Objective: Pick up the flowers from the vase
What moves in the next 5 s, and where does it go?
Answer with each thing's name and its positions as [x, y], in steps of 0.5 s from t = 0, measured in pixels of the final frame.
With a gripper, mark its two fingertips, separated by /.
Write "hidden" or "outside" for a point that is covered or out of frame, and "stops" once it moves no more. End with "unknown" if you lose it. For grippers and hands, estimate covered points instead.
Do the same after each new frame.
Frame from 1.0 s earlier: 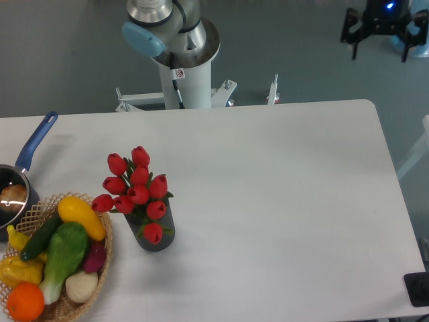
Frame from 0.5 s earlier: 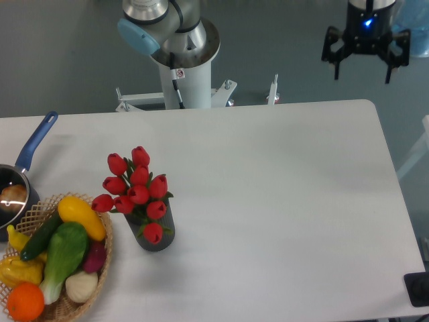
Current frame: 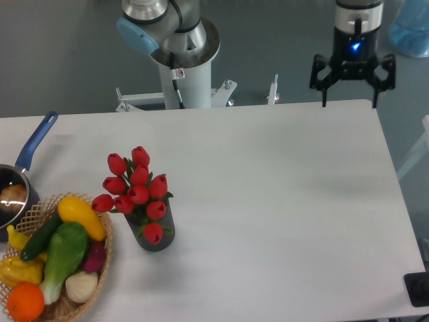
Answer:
gripper: [371, 105]/[325, 104] [320, 145]/[277, 135] [268, 166]/[229, 150] [235, 169]/[200, 148] [214, 177]/[183, 152] [195, 185]/[166, 159] [181, 188]/[152, 160] [175, 194]/[145, 166] [170, 202]/[140, 174] [165, 209]/[135, 181] [162, 213]/[132, 185]

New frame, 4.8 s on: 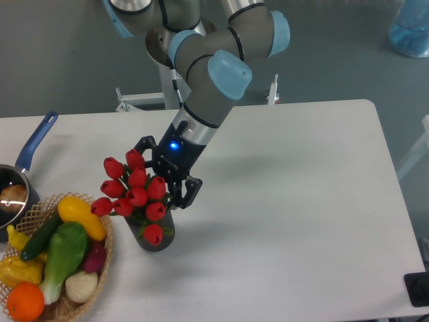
red tulip bouquet: [135, 196] [133, 198] [130, 201] [129, 203] [129, 206] [131, 201] [136, 181] [140, 167] [143, 147] [142, 125] [152, 112]
gripper: [163, 213]/[133, 184] [161, 213]/[132, 185] [154, 212]/[133, 191] [144, 208]/[130, 194] [140, 205]/[132, 197] [140, 200]/[134, 193] [145, 184]/[137, 177] [149, 175]/[141, 168] [151, 157]/[142, 150] [143, 139]/[133, 132] [151, 129]/[141, 121]

